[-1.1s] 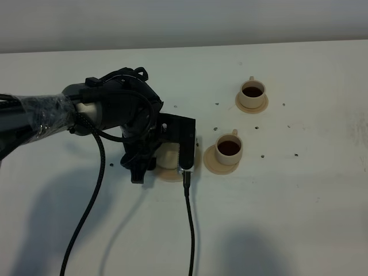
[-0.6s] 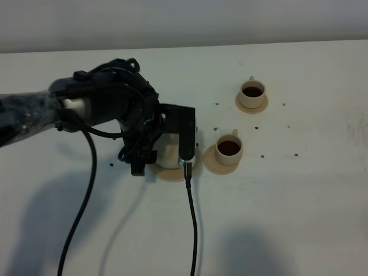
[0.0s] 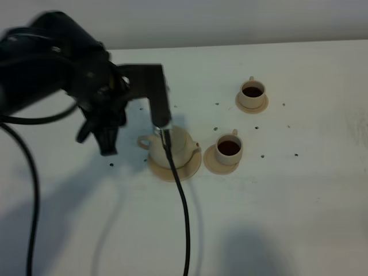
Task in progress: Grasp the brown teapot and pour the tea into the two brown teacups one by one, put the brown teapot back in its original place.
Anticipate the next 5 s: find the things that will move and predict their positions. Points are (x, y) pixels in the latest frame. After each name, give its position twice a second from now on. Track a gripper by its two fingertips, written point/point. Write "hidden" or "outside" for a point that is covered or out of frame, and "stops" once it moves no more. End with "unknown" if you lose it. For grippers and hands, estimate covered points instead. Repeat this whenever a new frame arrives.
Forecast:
black robot gripper: (117, 130)/(116, 90) (69, 109)/(60, 53) outside outside outside outside outside outside outside outside outside

